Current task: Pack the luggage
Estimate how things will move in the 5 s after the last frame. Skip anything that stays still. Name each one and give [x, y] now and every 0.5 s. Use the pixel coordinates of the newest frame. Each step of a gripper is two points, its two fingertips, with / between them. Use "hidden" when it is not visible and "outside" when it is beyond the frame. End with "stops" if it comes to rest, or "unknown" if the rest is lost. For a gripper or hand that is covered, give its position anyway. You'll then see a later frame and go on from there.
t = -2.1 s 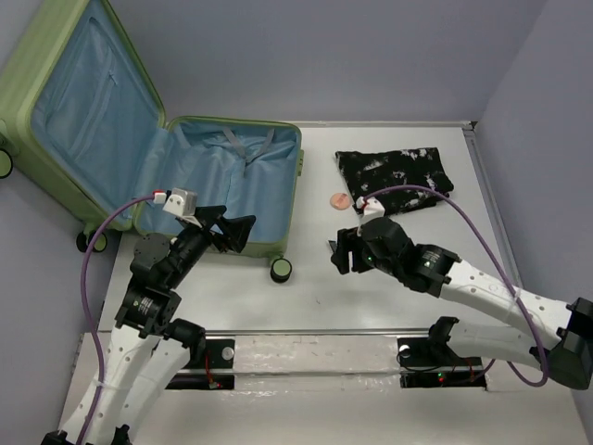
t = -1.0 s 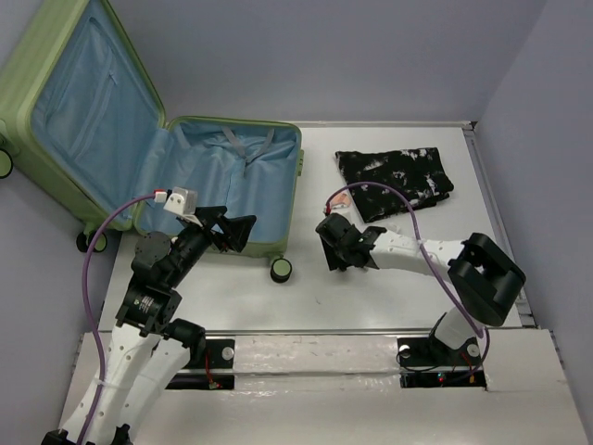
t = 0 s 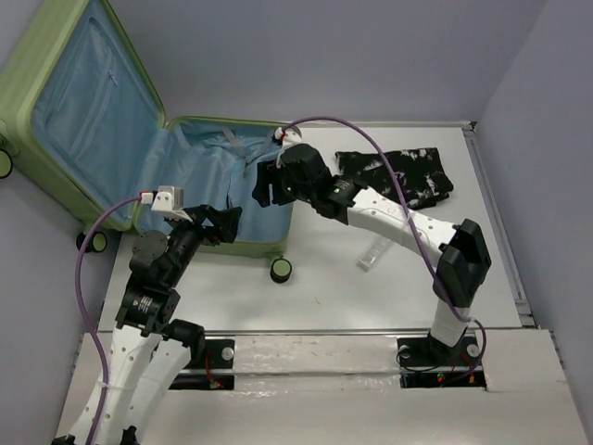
black and white folded garment: [394, 181] [394, 181] [394, 181] [394, 181] [394, 181] [394, 181] [394, 181] [394, 181] [394, 181] [394, 185] [392, 215]
round peach powder puff: hidden [340, 201] [340, 201] hidden [255, 193] [258, 194] [258, 194] hidden [258, 194] stops
long translucent white case: [379, 247] [379, 247] [379, 247] [379, 247] [379, 247] [378, 246] [376, 246] [253, 189] [230, 208] stops
small dark tube: [229, 203] [219, 213] [216, 216] [216, 216] [216, 216] [216, 216] [216, 216] [216, 216] [215, 216] hidden [215, 216]
robot's left gripper: [211, 205]/[241, 207] [210, 205]/[239, 207] [211, 206]/[240, 208] [211, 206]/[241, 208] [208, 206]/[237, 207] [209, 206]/[238, 208] [209, 206]/[238, 208] [211, 206]/[232, 205] [223, 207]/[228, 207] [243, 206]/[259, 207] [309, 220]/[333, 221]
robot's right gripper: [256, 190]/[275, 185] [330, 188]/[343, 188] [338, 199]/[343, 199] [328, 188]/[328, 188] [274, 187]/[299, 182] [372, 238]/[400, 246] [375, 239]/[381, 241] [251, 174]/[275, 172] [332, 188]/[347, 188] [362, 206]/[368, 205] [362, 248]/[377, 250]

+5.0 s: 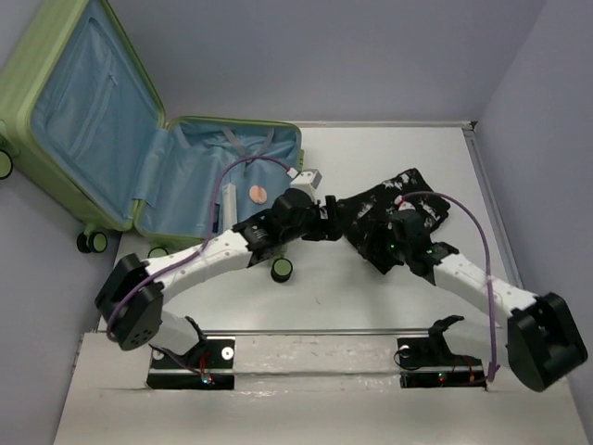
black and white folded garment: [392, 218] [392, 218] [392, 218] [391, 215] [384, 196] [323, 160] [221, 163] [211, 183] stops
robot's left gripper: [319, 224]/[345, 225] [330, 219]/[358, 216] [332, 218]/[353, 214] [345, 213]/[348, 212] [343, 208]/[346, 207] [278, 126]/[281, 125] [148, 161]/[172, 140] [81, 206]/[109, 176] [75, 195]/[100, 170] [66, 193]/[73, 184] [79, 185]/[80, 185]
robot's right gripper: [360, 248]/[380, 252] [389, 228]/[414, 240] [429, 223]/[451, 243] [412, 211]/[423, 223] [408, 202]/[410, 205] [344, 129]/[346, 130] [239, 175]/[258, 179] [238, 169]/[259, 166] [263, 214]/[283, 207] [260, 213]/[278, 207] [280, 194]/[304, 188]

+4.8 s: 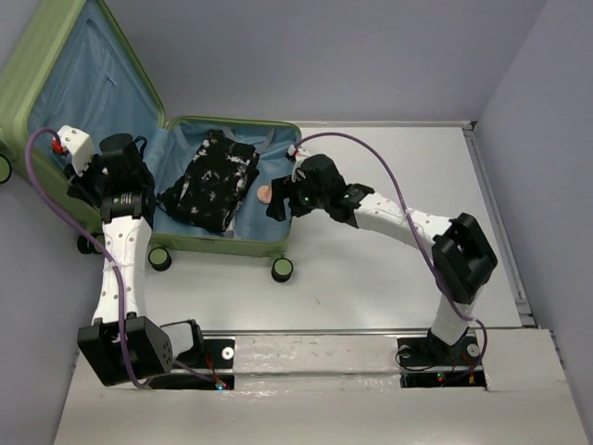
green hard-shell suitcase: [140, 148] [162, 150] [226, 163] [272, 183] [281, 188] [281, 188] [283, 184] [266, 182] [262, 182] [262, 182] [261, 192]
round peach powder puff: [266, 194] [269, 193] [293, 197] hidden hidden hidden hidden hidden hidden hidden hidden
robot's left gripper: [70, 190]/[71, 190] [110, 179]/[110, 178] [217, 199]/[218, 199] [311, 225]/[353, 239] [207, 161]/[227, 154] [176, 198]/[177, 197] [210, 222]/[210, 222] [214, 229]/[221, 224] [172, 101]/[190, 89] [176, 117]/[189, 106] [184, 167]/[192, 156]
robot's right gripper: [269, 210]/[289, 203] [290, 209]/[309, 206] [316, 211]/[317, 211] [357, 218]/[379, 222] [389, 206]/[389, 206] [365, 204]/[365, 204] [345, 184]/[346, 184] [317, 107]/[338, 110] [331, 231]/[331, 231] [332, 248]/[332, 248] [334, 215]/[334, 215]

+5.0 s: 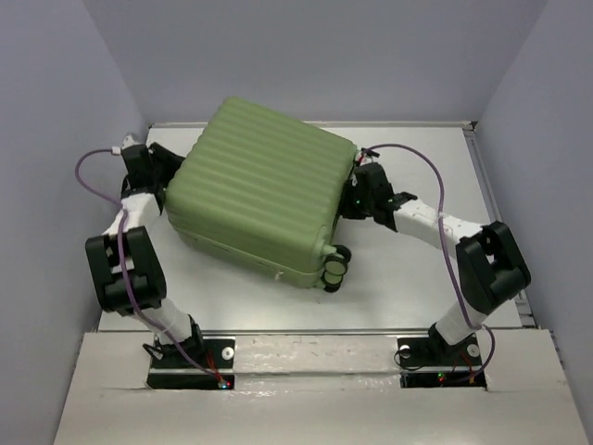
green hard-shell suitcase: [260, 193] [295, 185] [297, 185] [297, 185] [297, 185] [301, 181] [314, 170] stops
robot's left gripper: [184, 171]/[192, 160] [221, 234]/[231, 225] [247, 240]/[249, 239] [282, 266]/[282, 266] [283, 263]/[283, 263] [291, 257]/[291, 257] [323, 242]/[323, 242] [284, 234]/[291, 232] [284, 250]/[291, 249] [296, 245]/[302, 244] [310, 238]/[316, 237]
robot's right gripper: [336, 210]/[336, 210] [335, 118]/[350, 123] [340, 181]/[340, 181] [329, 262]/[338, 254] [323, 255]/[327, 251] [322, 265]/[322, 265] [294, 299]/[294, 299] [332, 262]/[343, 260] [343, 250]/[356, 246] [344, 249]/[344, 249] [349, 250]/[351, 249]

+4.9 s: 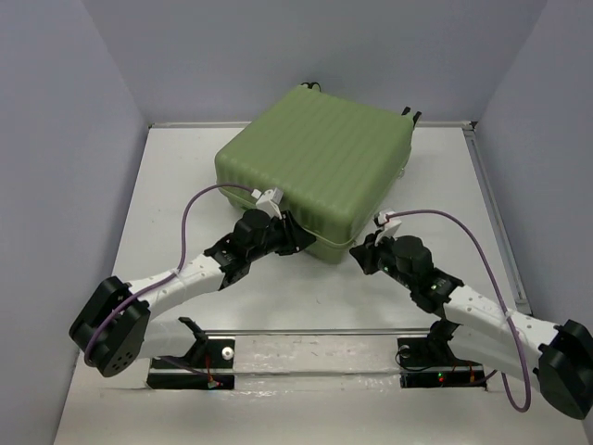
green hard-shell suitcase: [315, 172] [315, 172] [317, 170] [319, 169] [320, 169] [319, 169] [319, 171] [323, 187] [320, 202] [318, 206] [333, 203]
robot's left gripper: [309, 238]/[315, 237] [311, 238]/[317, 238] [314, 239]/[319, 238] [327, 234]/[330, 234] [312, 231]/[326, 231] [209, 150]/[235, 138] [237, 148]/[257, 141] [244, 172]/[255, 170] [229, 200]/[241, 197] [234, 207]/[246, 204] [252, 216]/[265, 214]
robot's right gripper: [349, 249]/[349, 249] [346, 247]/[352, 244] [347, 245]/[347, 245] [337, 257]/[337, 257] [318, 248]/[318, 248] [320, 255]/[320, 255] [318, 257]/[318, 257] [271, 246]/[271, 246] [232, 282]/[242, 270] [317, 203]/[345, 194] [378, 173]/[404, 181]

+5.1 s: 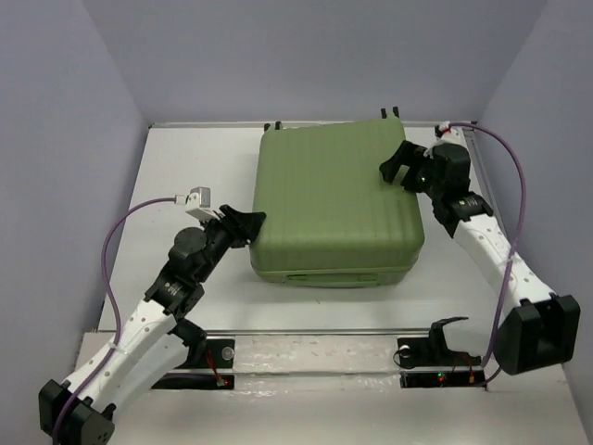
green hard-shell suitcase: [335, 203] [323, 197] [321, 204] [321, 204] [321, 203] [321, 199] [318, 195] [314, 196] [313, 195] [310, 192] [307, 188]
robot's left gripper: [255, 218]/[267, 216] [319, 264]/[333, 267] [218, 177]/[243, 169] [209, 222]/[224, 204] [217, 205]/[225, 185] [218, 172]/[221, 158] [211, 167]/[217, 154] [210, 181]/[215, 168] [209, 172]/[214, 159] [210, 167]/[214, 154] [207, 189]/[210, 175]
robot's right gripper: [376, 167]/[402, 174] [340, 123]/[359, 123] [332, 127]/[352, 127] [334, 220]/[344, 213] [309, 253]/[325, 234] [322, 242]/[341, 229] [320, 235]/[342, 225] [352, 236]/[363, 233] [382, 266]/[392, 268] [371, 250]/[378, 254] [365, 236]/[369, 239]

